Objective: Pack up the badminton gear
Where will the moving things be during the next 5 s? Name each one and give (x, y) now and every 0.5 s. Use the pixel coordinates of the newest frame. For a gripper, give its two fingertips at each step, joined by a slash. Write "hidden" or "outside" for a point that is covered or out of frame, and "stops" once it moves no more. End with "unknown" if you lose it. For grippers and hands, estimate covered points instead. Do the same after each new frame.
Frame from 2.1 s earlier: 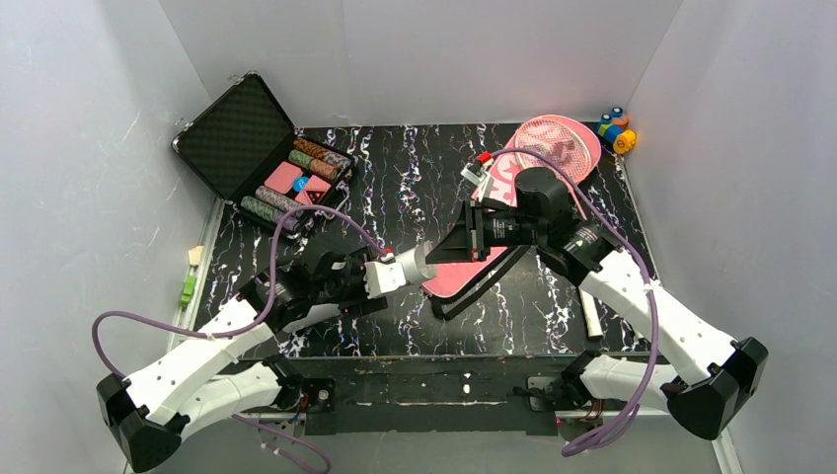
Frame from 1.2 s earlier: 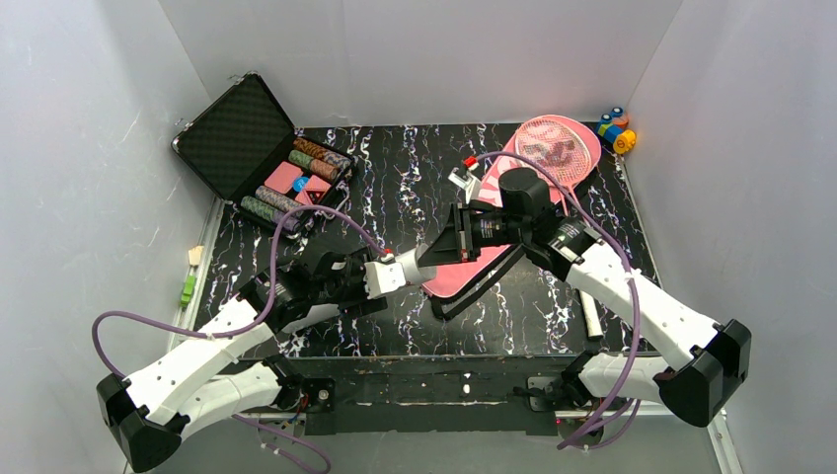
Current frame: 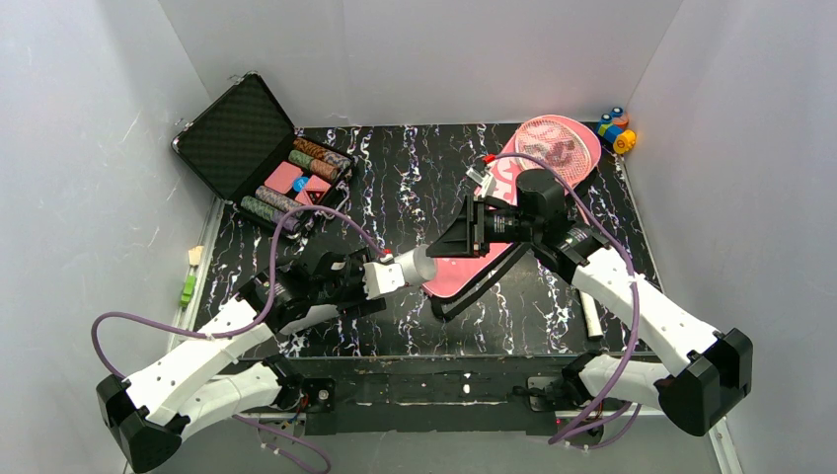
white shuttlecock tube: (348, 296) (347, 296) (346, 297) (343, 298) (341, 300) (343, 299) (344, 299) (332, 286) (319, 265) (320, 252) (319, 251)
robot's left gripper: (367, 276)/(373, 301) (367, 276)/(374, 301) (366, 278)/(372, 303) (362, 279)/(368, 305) (358, 283)/(364, 308) (360, 282)/(366, 307) (362, 278)/(368, 304) (355, 261)/(365, 284) (334, 241)/(348, 257) (330, 225)/(353, 249) (376, 183)/(402, 212)
robot's right gripper: (426, 251)/(430, 253) (428, 254)/(429, 254) (421, 257)/(422, 257) (411, 259)/(412, 259) (406, 264)/(407, 264) (412, 263)/(413, 263) (424, 263)/(426, 264) (452, 236)/(468, 244) (502, 231)/(526, 247) (512, 238)/(537, 258) (530, 214)/(558, 236)

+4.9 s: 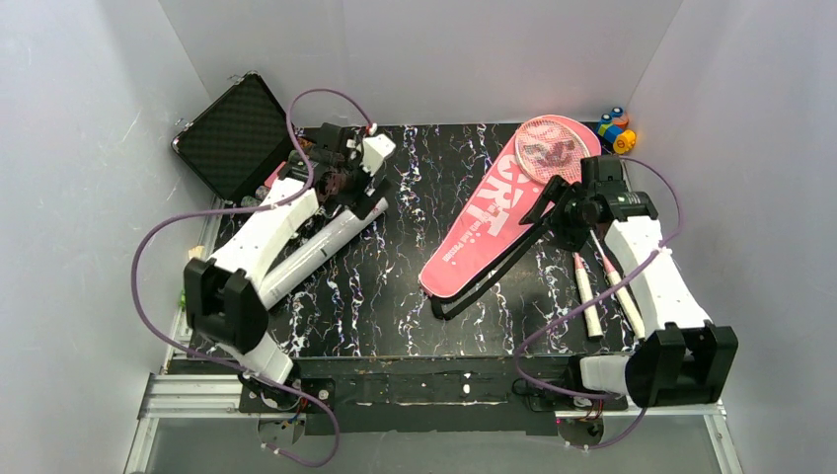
pink racket bag: (510, 213) (510, 213) (510, 213) (508, 209) (483, 216) (450, 229) (439, 233) stops
pink badminton racket: (582, 217) (582, 217) (582, 217) (584, 217) (572, 223) (555, 232) stops
pink badminton racket: (568, 217) (568, 217) (568, 217) (569, 217) (555, 224) (535, 233) (528, 236) stops
robot's left gripper: (343, 184)/(370, 209) (427, 223)/(447, 251) (481, 225)/(499, 254) (485, 243)/(489, 250) (446, 250)/(446, 250) (418, 268)/(418, 268) stops
robot's right gripper: (522, 220)/(548, 241) (553, 205)/(580, 228) (574, 210)/(595, 240) (573, 206)/(592, 236) (552, 212)/(574, 240) (490, 221)/(511, 245) (470, 217)/(484, 236) (472, 227)/(485, 246) (471, 225)/(482, 242) stops

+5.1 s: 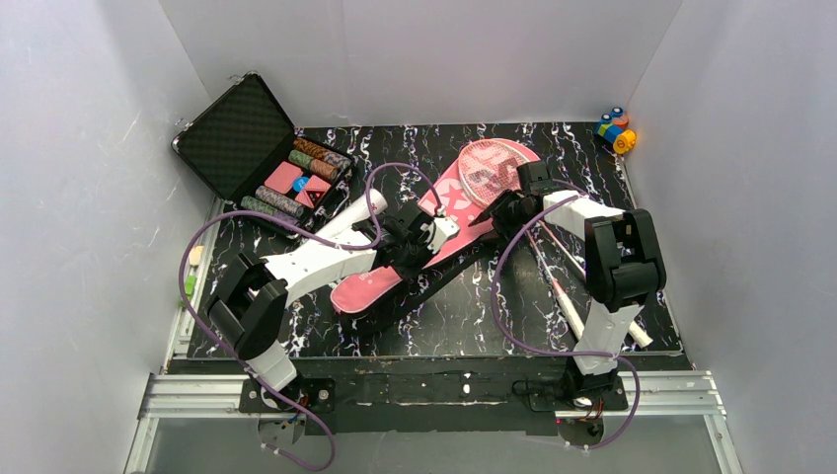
pink racket bag: (441, 233) (439, 233) (439, 235) (438, 240) (435, 240) (432, 241) (430, 241) stops
pink badminton racket: (549, 234) (548, 235) (546, 236) (546, 236) (547, 236) (548, 236) (549, 236) (559, 236) (574, 234) (598, 228) (598, 227)
pink badminton racket: (528, 236) (527, 236) (526, 237) (525, 237) (526, 238) (527, 238) (528, 238) (535, 237) (542, 235) stops
robot's left gripper: (416, 274)/(416, 274) (415, 276)/(415, 276) (414, 277)/(415, 277) (410, 258)/(430, 282) (422, 251)/(438, 273) (424, 253)/(424, 253) (424, 254)/(424, 254) (424, 253)/(424, 253) (423, 250)/(423, 250) stops
robot's right gripper: (470, 224)/(480, 238) (465, 226)/(474, 239) (462, 236)/(467, 243) (463, 238)/(463, 238) (463, 236)/(463, 236) (478, 210)/(495, 229) (518, 234)/(546, 241) (524, 245)/(537, 246) (545, 239)/(550, 240) (539, 226)/(560, 234) (590, 212)/(613, 225)

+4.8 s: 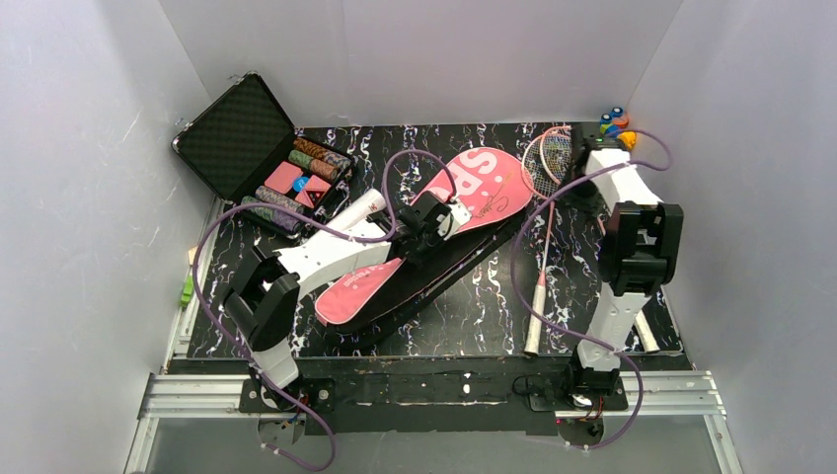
pink badminton racket: (598, 227) (599, 227) (599, 227) (599, 227) (598, 227) (591, 232) (581, 234) (570, 235) (551, 247) (525, 270) (501, 297)
pink badminton racket: (548, 233) (548, 233) (548, 233) (548, 233) (548, 233) (546, 232) (537, 226) (528, 220) stops
robot's left gripper: (418, 250)/(418, 250) (418, 250)/(418, 250) (418, 250)/(418, 250) (418, 249)/(418, 249) (417, 248)/(417, 248) (417, 248)/(417, 248) (417, 245)/(417, 245) (416, 244)/(416, 244) (415, 243)/(415, 243) (422, 237)/(422, 237) (427, 224)/(427, 224)
robot's right gripper: (563, 211)/(586, 222) (585, 217)/(607, 228) (590, 226)/(597, 229) (594, 202)/(615, 212) (588, 211)/(605, 218) (584, 218)/(590, 220) (570, 231)/(579, 235) (571, 240)/(571, 240) (553, 221)/(553, 221) (527, 299)/(527, 299) (518, 341)/(519, 341)

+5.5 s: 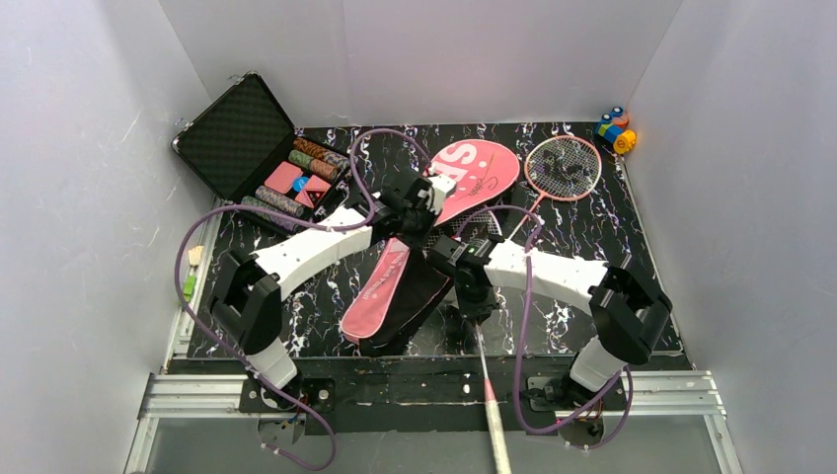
pink racket bag: (429, 242) (420, 246) (421, 246) (422, 245) (422, 245) (420, 246) (419, 246) stops
pink badminton racket: (477, 325) (463, 312) (457, 310) (456, 310) (454, 310) (449, 310) (449, 310) (447, 310) (440, 290) (441, 257) (432, 254)
robot's left gripper: (426, 242)/(426, 242) (422, 256)/(422, 256) (418, 258)/(418, 258) (420, 255)/(420, 255) (419, 255)/(419, 255) (418, 257)/(418, 257) (416, 259)/(416, 259) stops
robot's right gripper: (477, 323)/(477, 323) (458, 301)/(460, 301) (450, 309)/(471, 310) (454, 346)/(472, 346) (446, 336)/(452, 337) (434, 313)/(444, 312) (442, 329)/(455, 329) (447, 333)/(447, 333) (438, 311)/(439, 311) (432, 272)/(432, 272) (417, 258)/(424, 263)

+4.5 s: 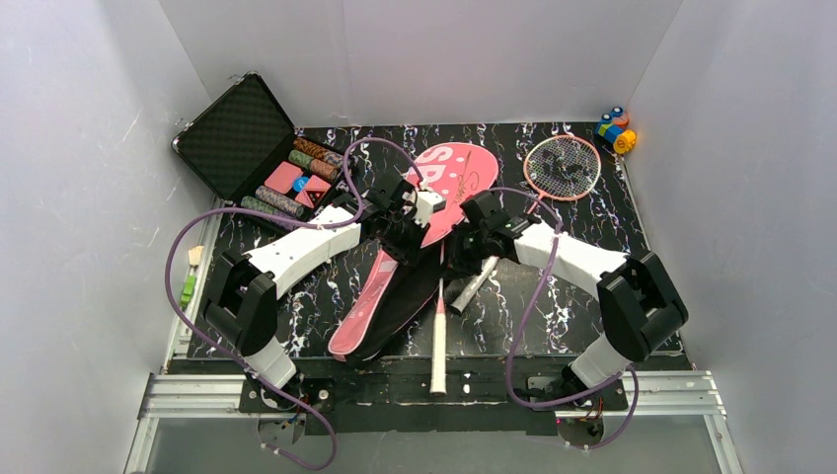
pink badminton racket: (526, 216) (526, 216) (526, 216) (526, 216) (526, 216) (535, 224) (534, 229) (524, 263) (509, 317) (490, 333) (479, 336)
robot's right gripper: (437, 277)/(437, 278) (421, 261)/(423, 262) (433, 246)/(445, 257) (507, 219)/(524, 232) (519, 223)/(530, 230) (526, 233)/(528, 235) (528, 241)/(530, 242) (513, 268)/(513, 268) (511, 352)/(512, 352) (493, 370)/(493, 370) (475, 347)/(475, 347)

